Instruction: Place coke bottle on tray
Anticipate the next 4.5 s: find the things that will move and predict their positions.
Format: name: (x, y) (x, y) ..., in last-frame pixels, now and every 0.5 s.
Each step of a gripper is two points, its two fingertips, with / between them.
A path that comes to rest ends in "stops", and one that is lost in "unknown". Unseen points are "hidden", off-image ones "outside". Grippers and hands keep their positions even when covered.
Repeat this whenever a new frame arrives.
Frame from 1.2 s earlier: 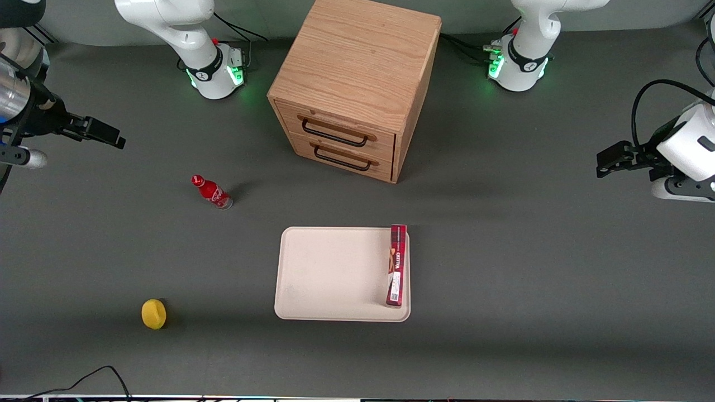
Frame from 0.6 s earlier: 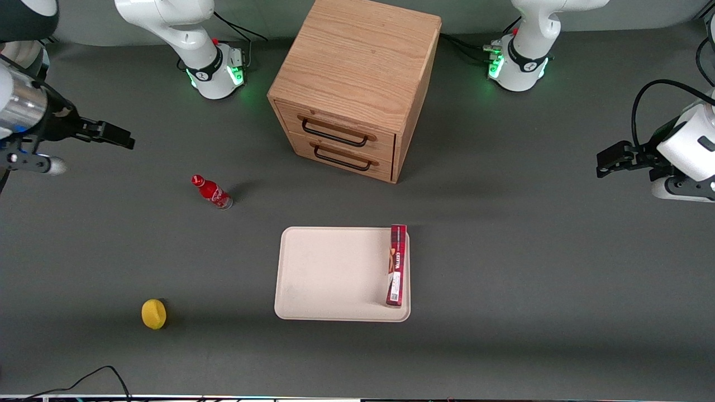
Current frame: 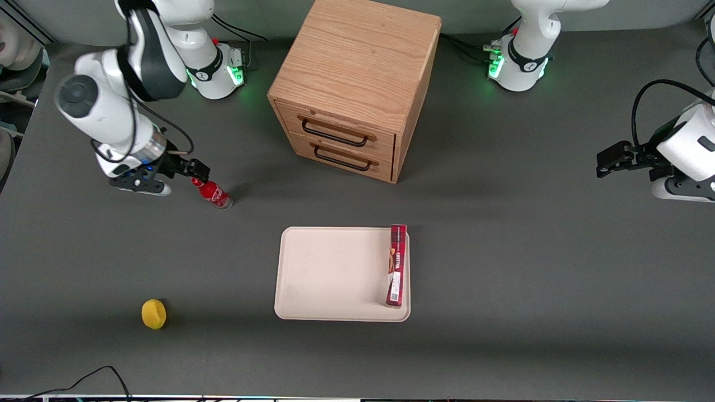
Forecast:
red coke bottle: (213, 193) (213, 193) (212, 192) (175, 173) (217, 209) (270, 261) (294, 291) stops
gripper: (175, 176)/(206, 181) (195, 185)/(213, 187) (198, 185)/(208, 187) (152, 164)/(164, 166) (174, 182)/(187, 186) (257, 264)/(266, 272) (280, 285)/(289, 295) (229, 250)/(260, 271) (111, 154)/(153, 163) (92, 128)/(129, 133)

